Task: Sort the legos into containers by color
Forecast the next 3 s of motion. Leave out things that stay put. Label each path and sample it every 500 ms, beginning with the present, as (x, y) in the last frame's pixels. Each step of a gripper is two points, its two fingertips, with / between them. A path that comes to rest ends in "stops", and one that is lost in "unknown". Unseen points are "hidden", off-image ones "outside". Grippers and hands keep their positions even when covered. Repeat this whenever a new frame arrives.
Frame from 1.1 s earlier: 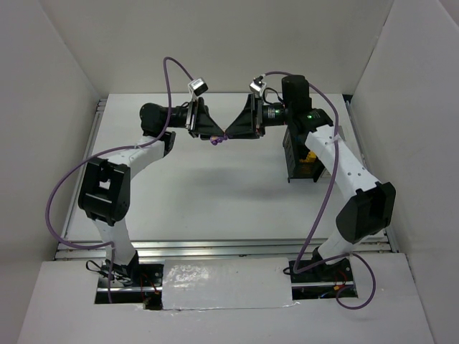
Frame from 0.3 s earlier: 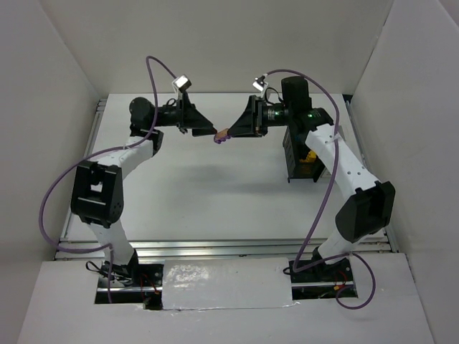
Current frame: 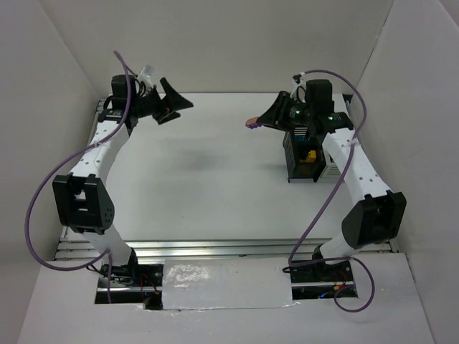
purple lego with tan top: (253, 123) hidden hidden (333, 132) (331, 138) stops
robot's left gripper: (179, 115)/(191, 105) (144, 174)/(163, 162) (147, 177)/(165, 166) (147, 176)/(166, 165) (144, 166)/(165, 157) (109, 145)/(136, 135) (77, 184)/(108, 172)
robot's right gripper: (258, 121)/(264, 124) (322, 116)/(330, 121) (339, 120)/(347, 125) (334, 125)/(343, 131) (333, 106)/(348, 118) (325, 105)/(351, 118) (325, 173)/(353, 175)

